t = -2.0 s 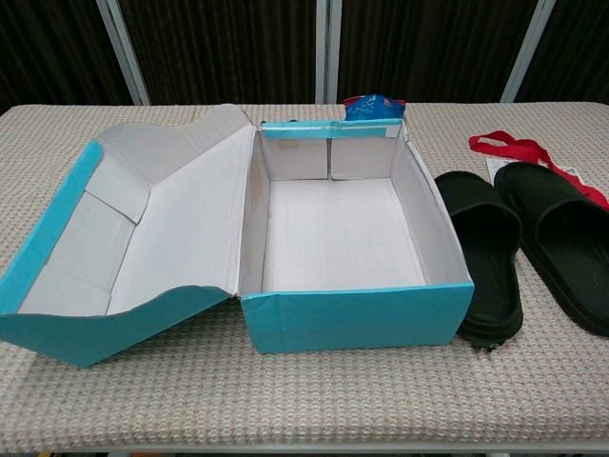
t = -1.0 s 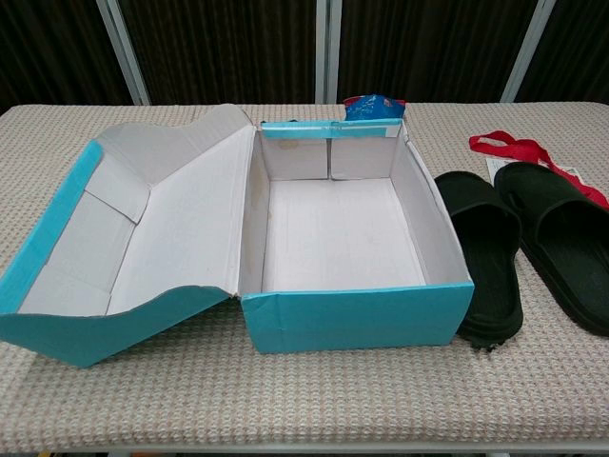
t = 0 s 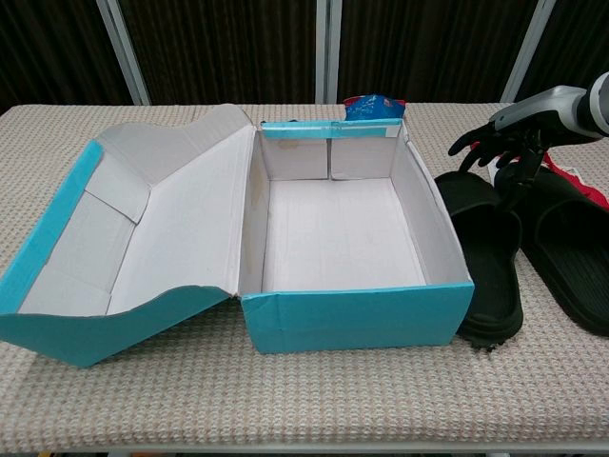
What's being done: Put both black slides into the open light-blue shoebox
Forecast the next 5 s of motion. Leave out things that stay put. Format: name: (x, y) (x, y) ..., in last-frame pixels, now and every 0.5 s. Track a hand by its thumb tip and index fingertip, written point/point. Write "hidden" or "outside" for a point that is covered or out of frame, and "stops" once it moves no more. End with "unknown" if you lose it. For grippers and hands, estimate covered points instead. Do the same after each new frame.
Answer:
black slide: (481, 253) (481, 256) (482, 252) (516, 204) (539, 98) (449, 46) (313, 84) (277, 136) (263, 166) (262, 185) (263, 199)
five-fingered robot hand: (499, 211)/(449, 153) (496, 220)/(447, 171) (496, 212)/(451, 172) (541, 158)/(492, 112) (570, 50)/(523, 19) (480, 7)/(440, 0) (347, 48)/(320, 9) (317, 104)/(294, 49) (303, 128)/(277, 77) (297, 152)/(269, 99) (297, 174)/(267, 117)

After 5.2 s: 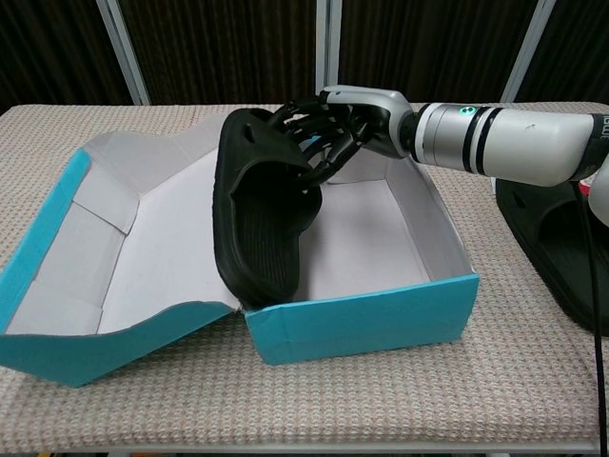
black slide: (264, 205) (270, 214) (272, 215) (272, 215) (272, 216) (277, 225) (285, 239) stops
five-fingered robot hand: (298, 182)/(267, 124) (310, 208)/(278, 129) (353, 197)/(304, 120) (337, 91)/(285, 36) (266, 90)/(226, 47) (247, 139)/(214, 72) (251, 184)/(217, 112) (269, 135)/(238, 49) (464, 155)/(409, 103) (583, 198)/(522, 160) (585, 210)/(523, 142)

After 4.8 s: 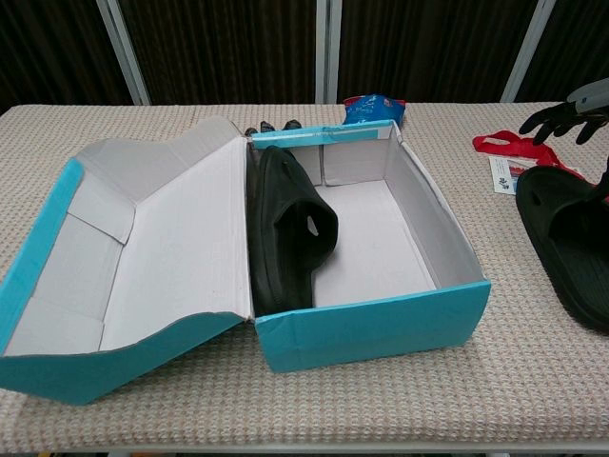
black slide: (576, 246) (576, 246) (581, 257) (574, 242) (596, 154) (514, 78) (401, 125) (372, 151) (374, 187) (383, 195) (394, 202)
five-fingered robot hand: (586, 200)/(520, 131) (584, 225)/(527, 158) (594, 231)/(529, 163) (588, 207)/(536, 159) (607, 107)/(585, 55) (547, 13)/(495, 0) (428, 70)/(374, 19) (404, 103)/(349, 52) (405, 143)/(353, 94) (412, 156)/(362, 112) (420, 160)/(384, 129)

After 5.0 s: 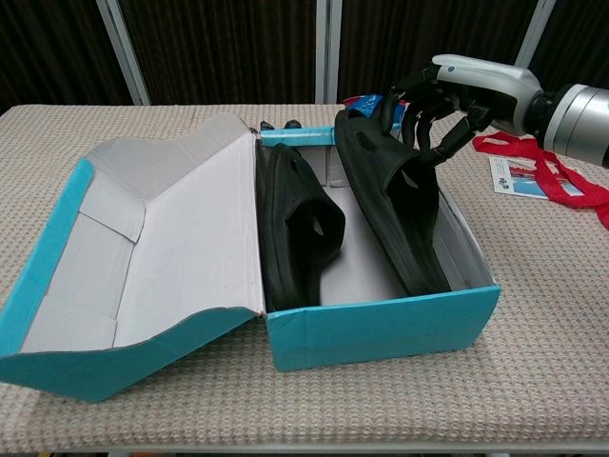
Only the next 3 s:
black slide: (299, 232) (297, 239) (304, 238) (308, 239) stops
black slide: (394, 202) (392, 208) (400, 206) (393, 226) (393, 226) (397, 231) (395, 230)
light-blue shoebox: (248, 255) (248, 259) (256, 258) (261, 259) stops
five-fingered robot hand: (420, 160)/(384, 129) (418, 167)/(376, 127) (426, 162)/(366, 106) (428, 159)/(378, 64) (390, 145)/(329, 46) (392, 200)/(337, 116) (497, 141)/(436, 47)

